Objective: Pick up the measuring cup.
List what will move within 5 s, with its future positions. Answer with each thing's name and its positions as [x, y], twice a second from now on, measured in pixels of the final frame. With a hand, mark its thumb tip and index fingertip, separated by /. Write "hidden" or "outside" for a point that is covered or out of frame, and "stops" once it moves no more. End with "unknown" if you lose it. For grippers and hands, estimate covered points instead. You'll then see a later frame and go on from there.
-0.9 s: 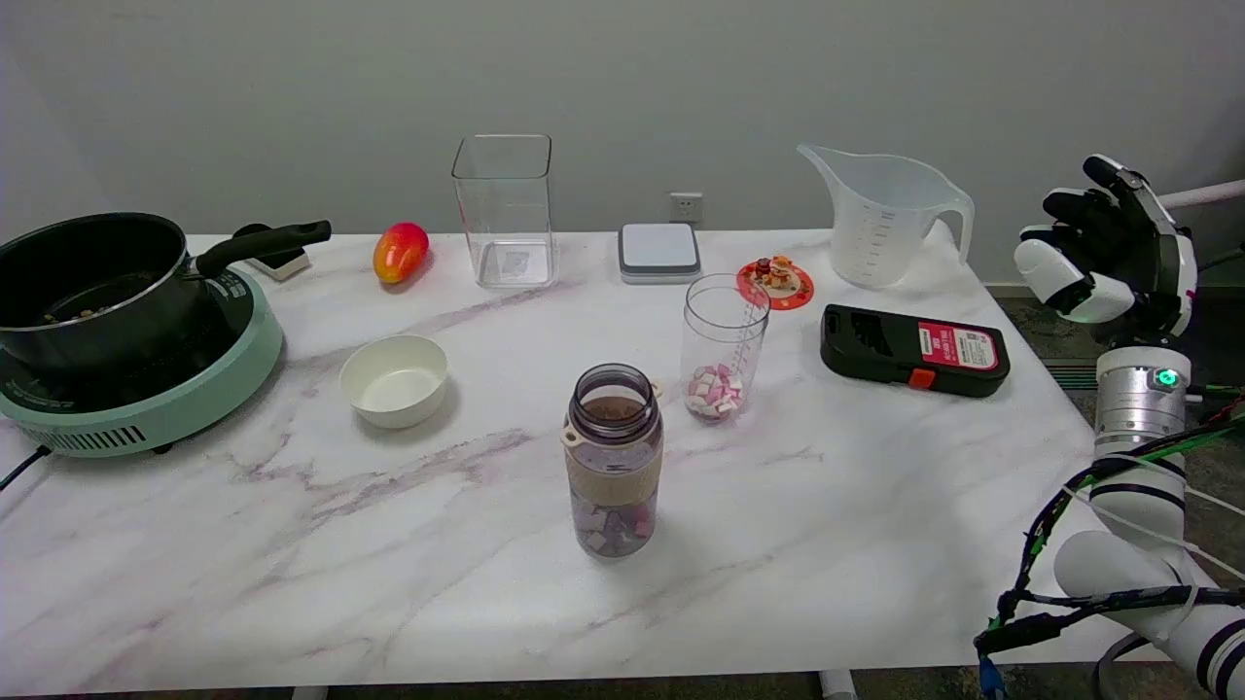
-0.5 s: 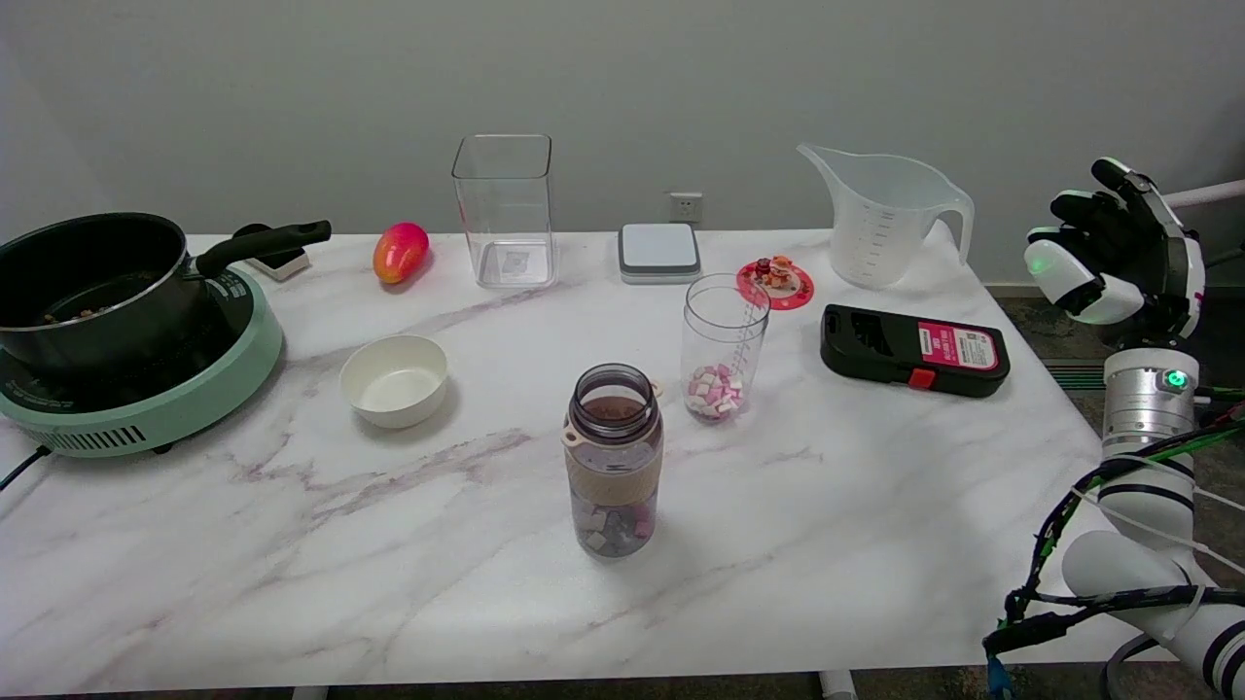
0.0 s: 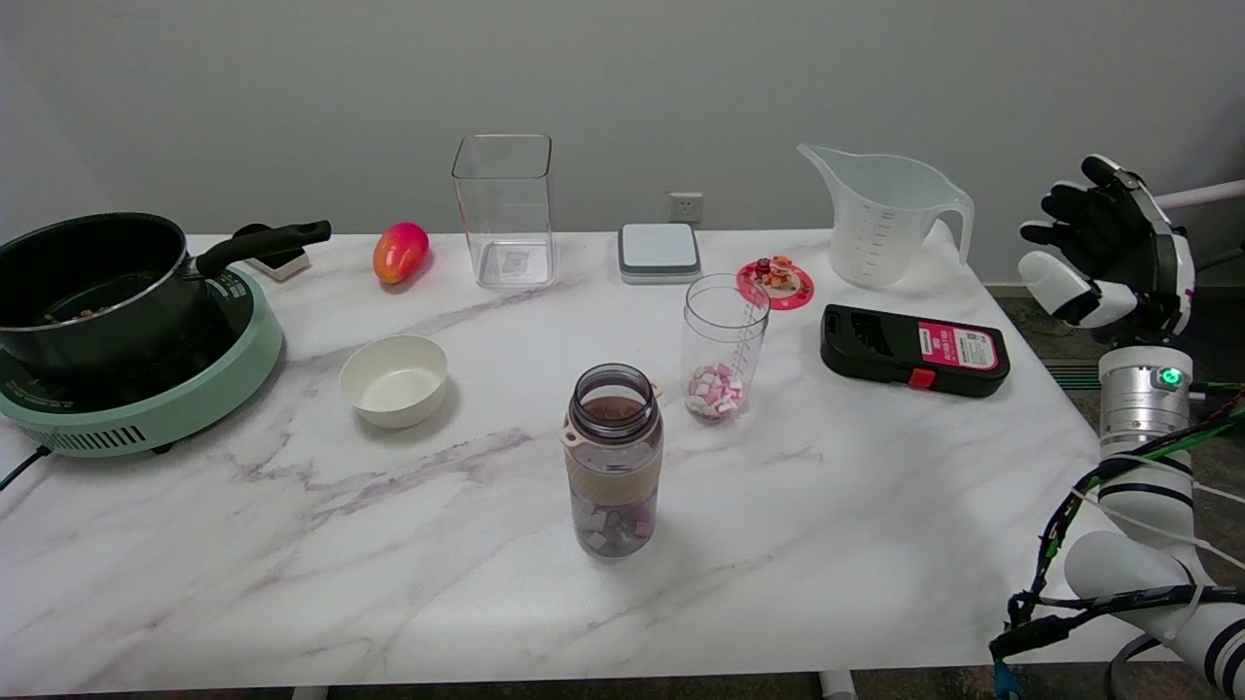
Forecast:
clear cup with pink and white candies: [724, 346] [724, 346] [724, 346] [724, 346] [724, 346] [724, 346] [724, 346] [724, 346] [722, 346] [728, 344] [735, 311]
five-fingered robot hand: [1023, 261]/[1086, 161] [975, 270]/[1031, 156] [923, 301]/[960, 168] [896, 343]/[908, 184] [882, 382]/[866, 206] [834, 395]/[812, 222] [773, 396]/[758, 229] [700, 379]/[706, 247] [685, 356]/[693, 278] [689, 350]/[696, 280] [696, 317]/[702, 247]

